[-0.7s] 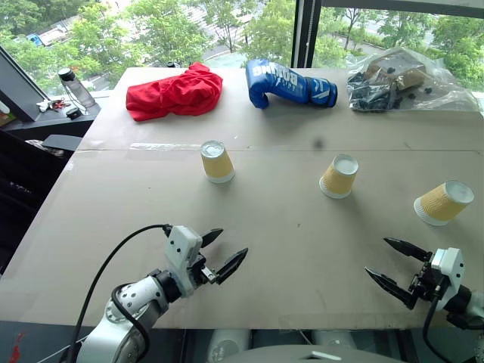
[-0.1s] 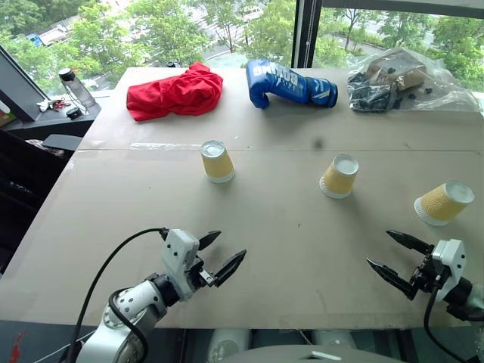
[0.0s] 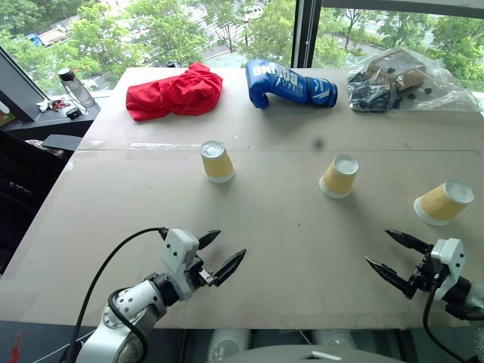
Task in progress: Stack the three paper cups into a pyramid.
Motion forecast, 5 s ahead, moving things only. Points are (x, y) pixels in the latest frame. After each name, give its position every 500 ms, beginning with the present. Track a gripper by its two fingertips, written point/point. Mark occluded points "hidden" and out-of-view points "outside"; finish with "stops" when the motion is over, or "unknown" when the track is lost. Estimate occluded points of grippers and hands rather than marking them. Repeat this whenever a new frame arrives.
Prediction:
yellow paper cup: (339, 177) (337, 177) (336, 176) (327, 177) (300, 181) (300, 181) (297, 181) stops
yellow paper cup: (442, 203) (441, 202) (439, 201) (438, 200) (438, 200) (438, 200) (438, 200) (440, 200) (428, 196) (388, 189) (347, 181)
left gripper: (221, 231)/(246, 249) (231, 209)/(252, 234) (241, 188)/(258, 220) (247, 170)/(262, 208) (242, 166)/(257, 203) (259, 158)/(273, 196) (313, 150)/(323, 191) (311, 152)/(322, 193) (304, 152)/(315, 192) (282, 157)/(297, 193) (261, 161)/(279, 195)
right gripper: (385, 231)/(365, 256) (371, 204)/(350, 225) (357, 177)/(335, 193) (339, 156)/(316, 169) (315, 157)/(292, 173) (362, 143)/(329, 165) (476, 163)/(426, 167) (473, 173)/(435, 173) (453, 172)/(422, 173) (405, 165)/(375, 172) (357, 157)/(328, 171)

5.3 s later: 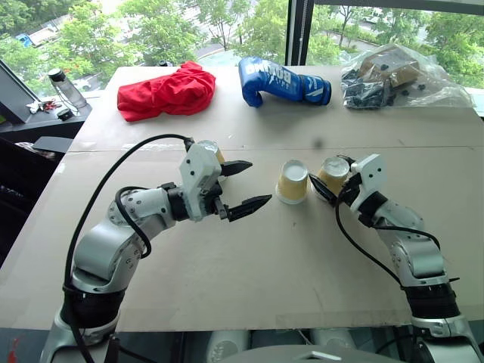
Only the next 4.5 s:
yellow paper cup: (212, 162) (214, 161) (216, 161) (215, 161) (215, 157) (239, 138) (315, 128) (325, 149) (329, 156) (329, 156)
left gripper: (253, 163)/(272, 195) (211, 157)/(238, 180) (172, 146)/(207, 160) (193, 142)/(222, 154) (202, 137)/(226, 144) (229, 118)/(251, 123) (318, 98)/(336, 118) (329, 120)/(347, 143) (332, 125)/(349, 152) (324, 110)/(343, 140)
right gripper: (336, 155)/(309, 173) (342, 159)/(322, 186) (349, 162)/(334, 198) (351, 169)/(336, 206) (353, 170)/(336, 208) (368, 164)/(349, 199) (390, 170)/(368, 202) (393, 177)/(368, 208) (397, 180)/(372, 211) (398, 181)/(374, 213)

